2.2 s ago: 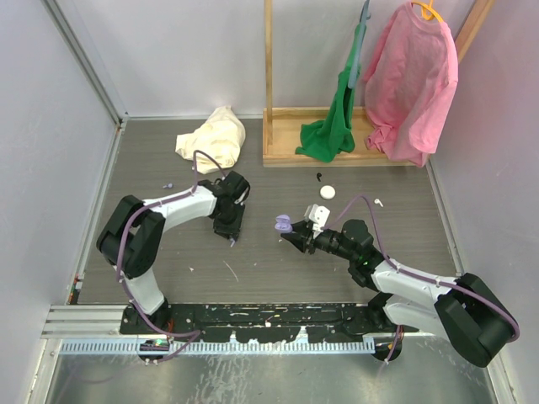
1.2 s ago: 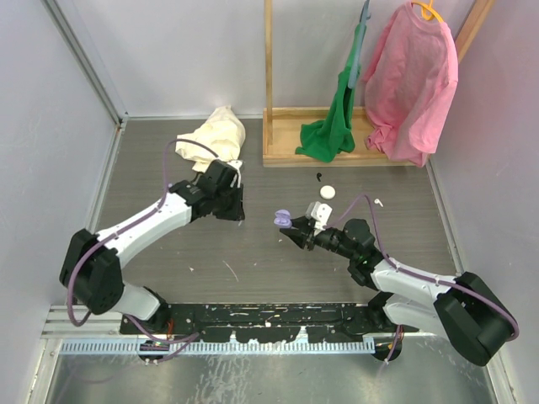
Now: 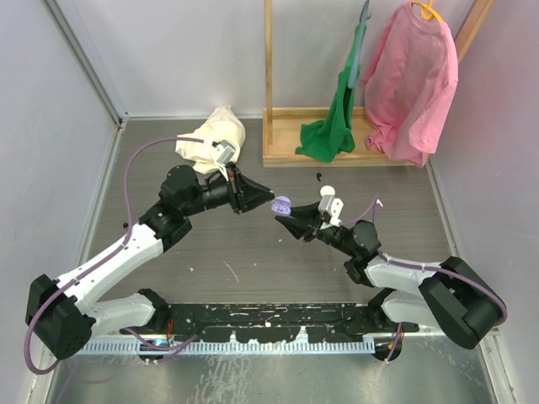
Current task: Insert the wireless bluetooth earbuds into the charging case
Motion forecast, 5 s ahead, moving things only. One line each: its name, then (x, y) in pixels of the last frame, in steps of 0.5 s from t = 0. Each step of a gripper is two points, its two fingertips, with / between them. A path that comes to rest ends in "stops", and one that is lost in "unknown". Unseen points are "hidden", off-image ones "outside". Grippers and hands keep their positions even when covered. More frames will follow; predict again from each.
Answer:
robot's left gripper: (271, 192)/(274, 194) (281, 198)/(283, 201) (283, 199)/(285, 202) (282, 199)/(284, 203) (280, 201)/(283, 205) (274, 200)/(281, 209) (274, 202)/(280, 207) (277, 206)/(281, 210) (280, 207)/(285, 211) (282, 208)/(288, 215) (283, 208)/(289, 219)

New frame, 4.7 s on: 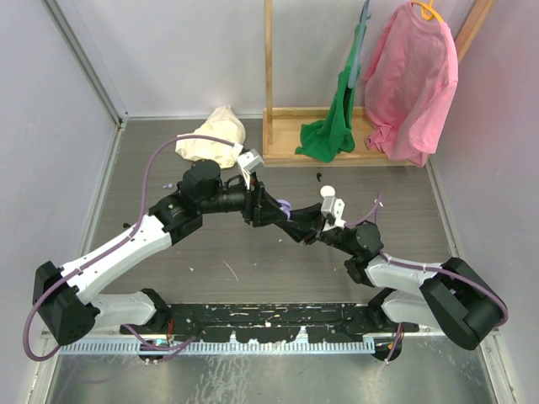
purple charging case: (282, 210) (281, 209) (280, 208) (278, 210) (280, 210) (285, 213) (289, 216) stops
purple earbud: hidden hidden hidden hidden (283, 214) (288, 218) (292, 220) stops
robot's left gripper: (282, 208)/(288, 217) (283, 207)/(290, 220) (281, 204)/(290, 220) (280, 200)/(290, 218) (249, 190)/(269, 204) (209, 184)/(233, 187) (181, 179)/(204, 174) (169, 171)/(189, 167) (166, 177)/(185, 172) (165, 184)/(184, 179) (166, 190)/(181, 185)
robot's right gripper: (274, 220)/(277, 213) (273, 220)/(275, 213) (271, 220)/(274, 212) (270, 222)/(272, 214) (273, 219)/(276, 212) (280, 223)/(284, 216) (285, 225)/(289, 218) stops

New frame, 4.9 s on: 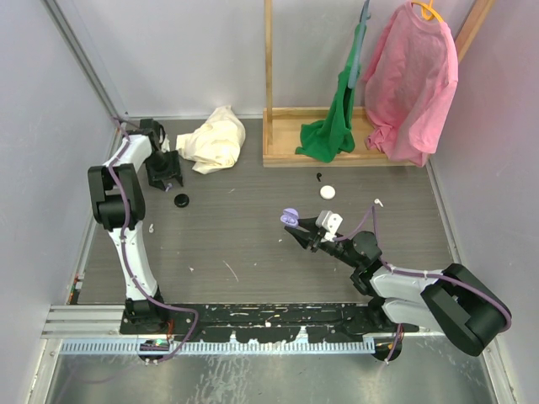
purple charging case: (290, 217) (290, 218) (290, 218) (289, 218) (289, 218) (290, 217) (291, 215) (290, 213) (289, 211) (286, 207) (282, 206)
purple earbud: (292, 221) (292, 222) (292, 222) (292, 222) (291, 222) (292, 221) (293, 219) (293, 217) (292, 215) (288, 212) (285, 210)
purple earbud: (168, 187) (169, 187) (169, 187) (169, 187) (170, 187) (171, 190) (175, 181) (193, 184) (214, 192) (236, 197) (257, 206)
robot's left gripper: (166, 189)/(182, 185) (166, 191)/(180, 187) (164, 183)/(175, 180) (165, 186)/(174, 184) (167, 186)/(172, 184) (168, 189)/(172, 188) (171, 179)/(175, 177) (187, 180)/(191, 178) (205, 184)/(209, 183) (232, 187)/(235, 188) (253, 194)/(257, 196)
robot's right gripper: (285, 226)/(289, 219) (285, 226)/(289, 220) (285, 226)/(289, 220) (285, 227)/(289, 220) (285, 227)/(289, 220) (285, 226)/(289, 219) (286, 225)/(290, 218) (286, 223)/(290, 216) (284, 221)/(289, 214) (279, 217)/(283, 210) (275, 215)/(279, 209)

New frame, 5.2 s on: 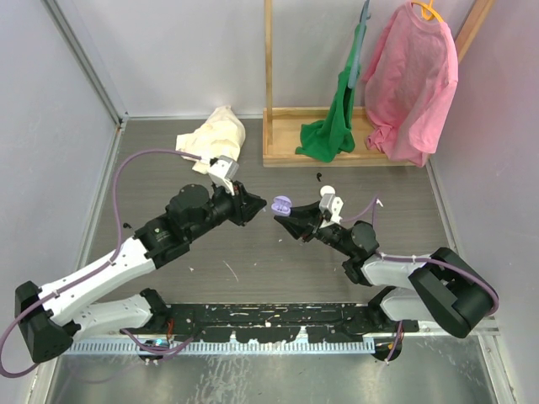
purple charging case: (281, 205) (282, 205) (282, 205) (283, 205) (283, 205) (283, 206) (283, 206) (283, 206) (281, 208) (276, 211) (274, 214)
purple earbud: (284, 210) (284, 210) (285, 210) (286, 210) (286, 210) (286, 210) (286, 210) (286, 210) (284, 212) (279, 215) (277, 218)
purple earbud: (264, 209) (271, 209) (277, 208) (279, 207) (279, 207) (280, 208) hidden hidden hidden hidden hidden
robot's left gripper: (261, 198)/(265, 200) (271, 200)/(274, 203) (273, 200)/(277, 202) (275, 197)/(279, 199) (275, 197)/(279, 199) (276, 198)/(280, 200) (276, 199)/(281, 202) (276, 200)/(284, 205) (264, 196)/(282, 208) (259, 199)/(275, 208) (269, 207)/(281, 211)
robot's right gripper: (275, 215)/(279, 209) (275, 215)/(279, 209) (276, 215)/(279, 208) (276, 215)/(279, 208) (276, 215)/(280, 208) (276, 215)/(279, 208) (276, 216)/(279, 209) (276, 215)/(279, 208) (275, 217)/(278, 210) (270, 222)/(272, 214) (267, 224)/(269, 217)

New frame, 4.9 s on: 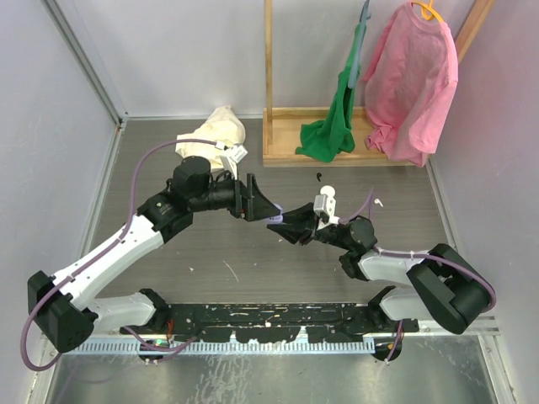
purple charging case: (275, 214) (274, 214) (273, 217) (272, 219) (272, 209) (277, 199) (275, 193) (272, 189) (271, 186) stops
robot's left gripper: (266, 205)/(280, 211) (273, 208)/(281, 211) (273, 208)/(280, 212) (261, 205)/(272, 210) (207, 202)/(235, 212) (166, 200)/(200, 209) (159, 202)/(193, 210) (155, 202)/(190, 208) (156, 202)/(191, 207) (158, 203)/(192, 205) (158, 211)/(189, 206)
robot's right gripper: (267, 224)/(269, 216) (267, 224)/(269, 216) (267, 225)/(269, 217) (267, 226)/(269, 219) (270, 218)/(274, 213) (274, 208)/(280, 207) (270, 200)/(275, 201) (269, 198)/(280, 200) (279, 204)/(295, 206) (291, 206)/(310, 201) (299, 213)/(319, 205)

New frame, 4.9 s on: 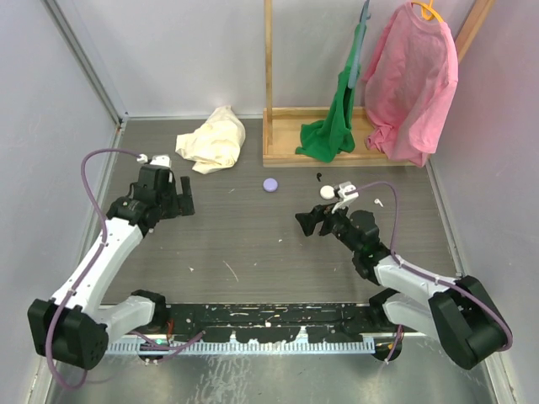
black charging case: hidden hidden (181, 200) (181, 200) (182, 202) (185, 206) (189, 216) (190, 216) (191, 216) (193, 217) (200, 218)
robot's left gripper: (158, 210)/(189, 206) (163, 199)/(192, 193) (169, 188)/(194, 191) (176, 191)/(195, 196) (178, 198)/(192, 200) (181, 203)/(193, 204) (183, 214)/(199, 212) (182, 214)/(199, 214) (183, 213)/(201, 216) (186, 215)/(200, 218) (194, 217)/(208, 217)

